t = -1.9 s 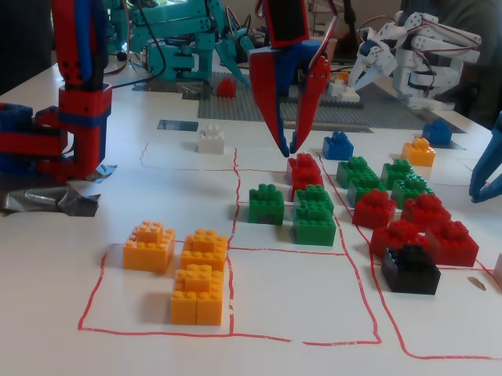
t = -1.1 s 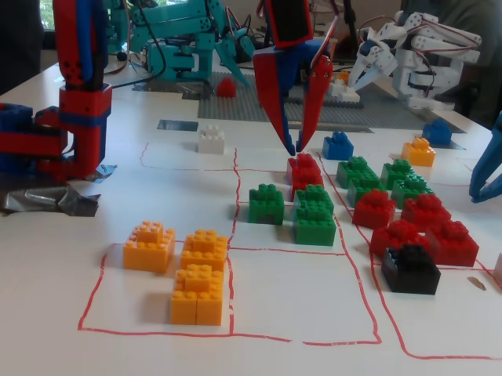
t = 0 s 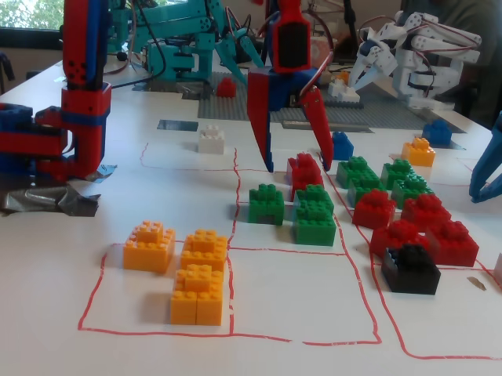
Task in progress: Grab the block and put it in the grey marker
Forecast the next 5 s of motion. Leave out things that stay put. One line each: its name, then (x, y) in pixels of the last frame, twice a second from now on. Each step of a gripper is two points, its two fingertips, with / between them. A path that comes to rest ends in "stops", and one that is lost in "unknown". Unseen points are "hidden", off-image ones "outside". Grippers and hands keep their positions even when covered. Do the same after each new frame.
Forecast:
red block: (307, 184) (307, 184) (307, 184) (307, 184) (304, 184) (301, 172) (282, 130) (249, 99) (215, 68) (175, 68) (169, 89)
left gripper: (271, 171)/(328, 169) (281, 176)/(339, 175) (282, 183)/(334, 182) (283, 189)/(328, 189) (285, 190)/(324, 190) (282, 175)/(322, 175) (263, 136)/(301, 134) (232, 105)/(264, 103) (201, 75)/(226, 71) (166, 77)/(184, 70) (162, 96)/(177, 89)

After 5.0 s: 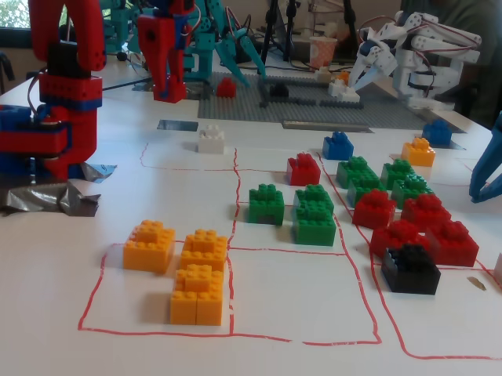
red block: (169, 89) (163, 89) (169, 101) (176, 111) (177, 117) stops
left gripper: (162, 96)/(177, 89) (156, 96)/(172, 90) (161, 107)/(178, 101) (168, 118)/(186, 110) (169, 124)/(187, 116) (169, 123)/(192, 112) (170, 118)/(196, 105) (185, 101)/(211, 91) (210, 76)/(233, 71) (242, 65)/(257, 62) (260, 67)/(267, 63)

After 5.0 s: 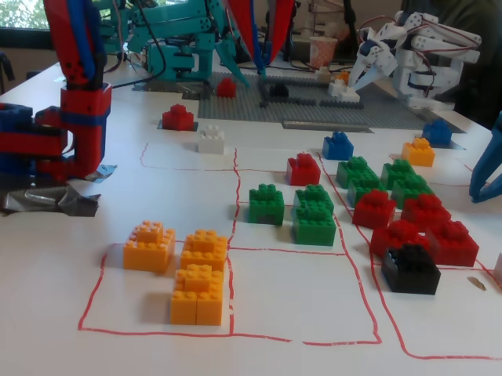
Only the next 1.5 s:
left gripper: (260, 67)/(267, 63) (279, 99)/(286, 96) (287, 119)/(295, 115) (284, 130)/(292, 126)

